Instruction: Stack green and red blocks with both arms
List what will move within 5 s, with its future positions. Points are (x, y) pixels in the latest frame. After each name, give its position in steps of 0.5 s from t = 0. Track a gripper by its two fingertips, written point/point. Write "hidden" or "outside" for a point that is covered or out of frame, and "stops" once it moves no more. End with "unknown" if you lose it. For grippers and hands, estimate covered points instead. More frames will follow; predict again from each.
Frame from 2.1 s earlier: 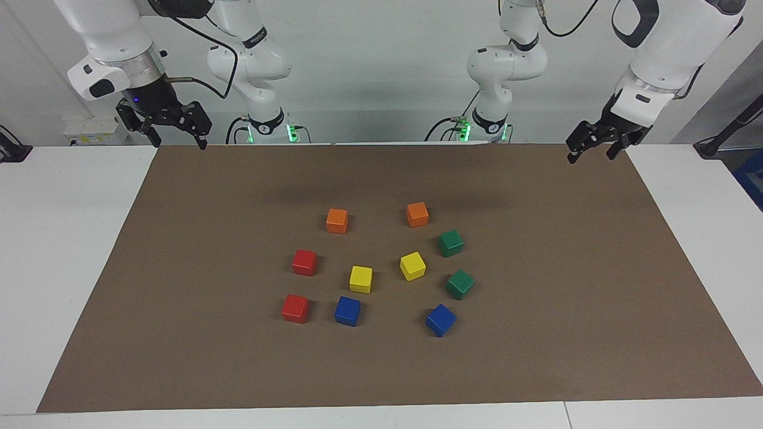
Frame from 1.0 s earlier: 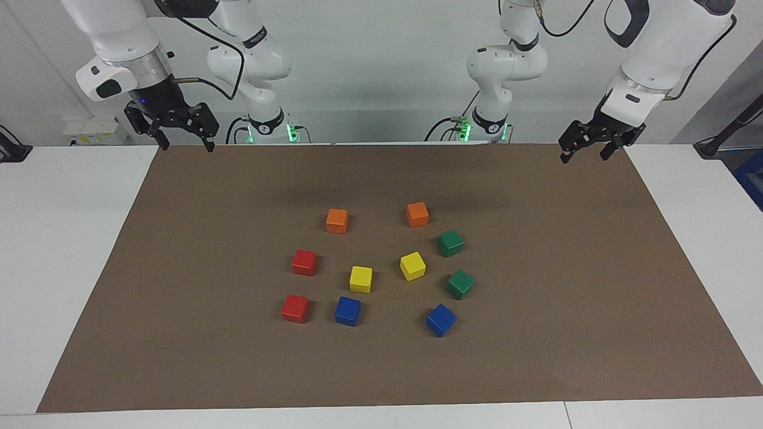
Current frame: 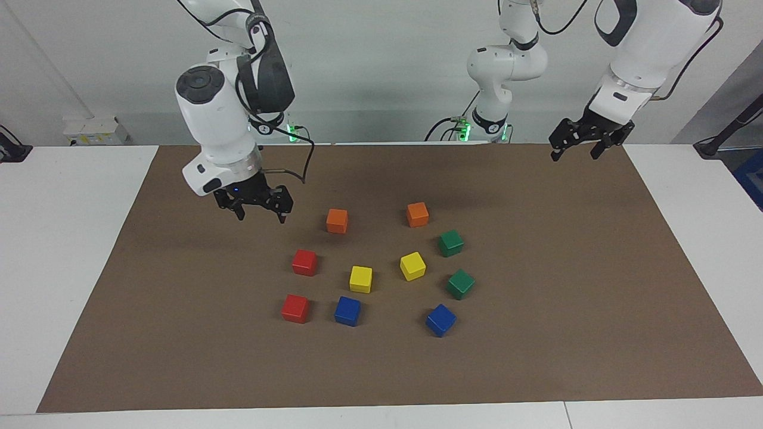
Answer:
red cube: (304, 262) (304, 262) (304, 262) (304, 262) (304, 262) (304, 262) (304, 262) (302, 261) (263, 245) (204, 236) (193, 242)
green cube: (451, 243) (451, 243) (451, 243) (451, 243) (451, 243) (451, 243) (451, 243) (451, 243) (473, 243) (533, 239) (582, 241)
robot's left gripper: (557, 158)/(593, 155) (480, 180)/(513, 176) (440, 206)/(468, 198) (439, 229)/(464, 219) (439, 243)/(464, 231) (439, 249)/(463, 237) (440, 249)/(460, 239) (442, 248)/(457, 242) (456, 249)/(472, 243) (530, 240)/(549, 237) (573, 242)/(592, 241)
robot's right gripper: (244, 217)/(282, 220) (283, 234)/(319, 237) (288, 242)/(323, 245) (286, 244)/(319, 249) (285, 252)/(317, 258) (287, 257)/(318, 263) (288, 259)/(319, 266) (295, 262)/(314, 265) (251, 243)/(272, 244) (185, 235)/(206, 235) (185, 241)/(206, 240)

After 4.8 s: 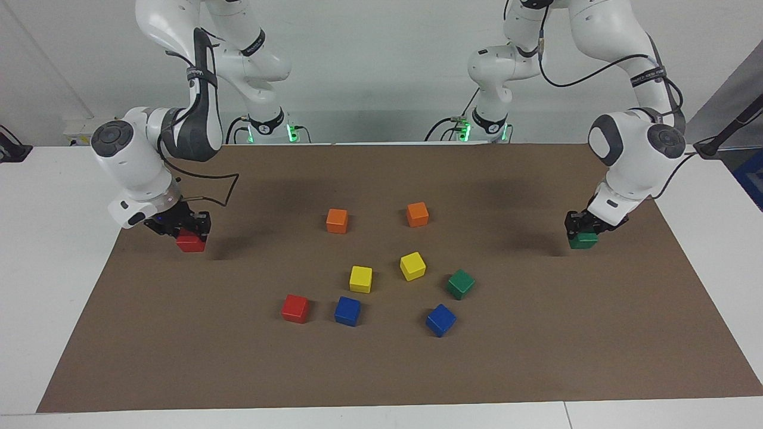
red cube: (191, 241) (199, 245) (204, 250) stops
robot's left gripper: (572, 237)/(591, 236) (570, 248)/(587, 247) (565, 251)/(588, 250) (568, 233)/(601, 233) (517, 249)/(544, 237) (476, 273)/(491, 254) (468, 283)/(484, 261) (460, 286)/(477, 264) (452, 289)/(470, 266) (451, 291)/(469, 269) (451, 290)/(465, 273)
robot's right gripper: (182, 240)/(203, 239) (191, 245)/(211, 244) (196, 250)/(215, 249) (197, 255)/(217, 254) (197, 255)/(217, 254) (177, 243)/(213, 241) (199, 240)/(238, 242) (247, 267)/(284, 272) (260, 292)/(297, 297) (278, 305)/(315, 310) (275, 309)/(311, 314)

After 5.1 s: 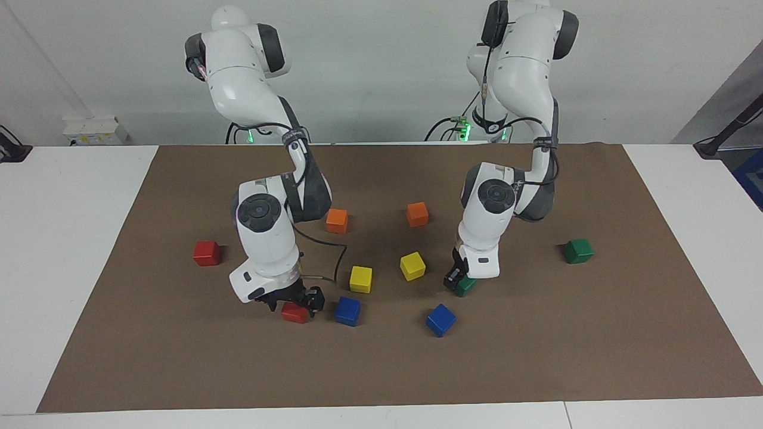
red cube: (296, 309) (296, 309) (295, 309) (277, 300) (200, 274) (186, 275) (194, 258) (192, 248) stops
green cube: (463, 282) (462, 282) (472, 279) (535, 254) (601, 240) (595, 243) stops
robot's left gripper: (452, 289)/(464, 274) (451, 288)/(461, 275) (458, 284)/(470, 272) (521, 249)/(540, 243) (588, 235)/(608, 234) (582, 241)/(601, 240) (579, 244)/(597, 243) (578, 244)/(596, 242) (576, 242)/(595, 241) (566, 238)/(598, 236) (587, 227)/(621, 225)
robot's right gripper: (275, 309)/(311, 314) (276, 307)/(311, 313) (278, 307)/(311, 313) (273, 302)/(293, 305) (185, 273)/(210, 272) (175, 277)/(198, 274) (184, 259)/(206, 258) (186, 246)/(207, 245) stops

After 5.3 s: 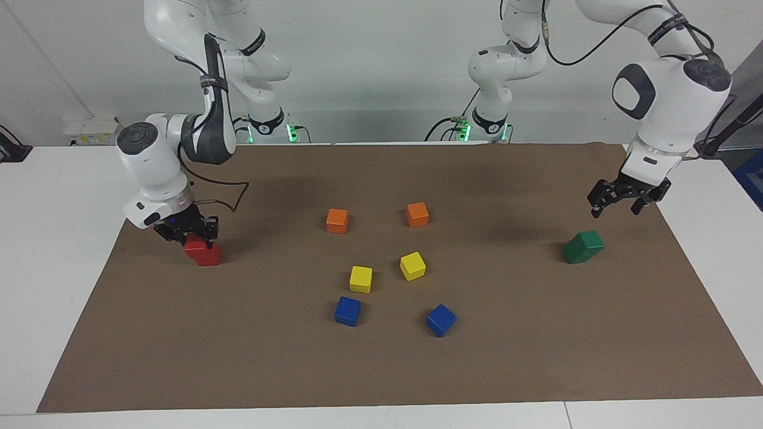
robot's left gripper: (598, 213)/(634, 209) (574, 177)/(610, 172) (561, 165)/(598, 162) (559, 164)/(594, 162) (557, 164)/(592, 162) (557, 164)/(592, 162) (558, 164)/(593, 162) (560, 169)/(595, 167) (561, 169)/(597, 167) stops
robot's right gripper: (188, 247)/(209, 246) (190, 247)/(211, 246) (191, 245)/(211, 244) (191, 245)/(211, 244) (188, 244)/(213, 243) (181, 243)/(217, 241) (166, 222)/(206, 222) (153, 145)/(201, 146) (146, 144)/(191, 145) (145, 145)/(191, 145) (140, 145)/(184, 146)

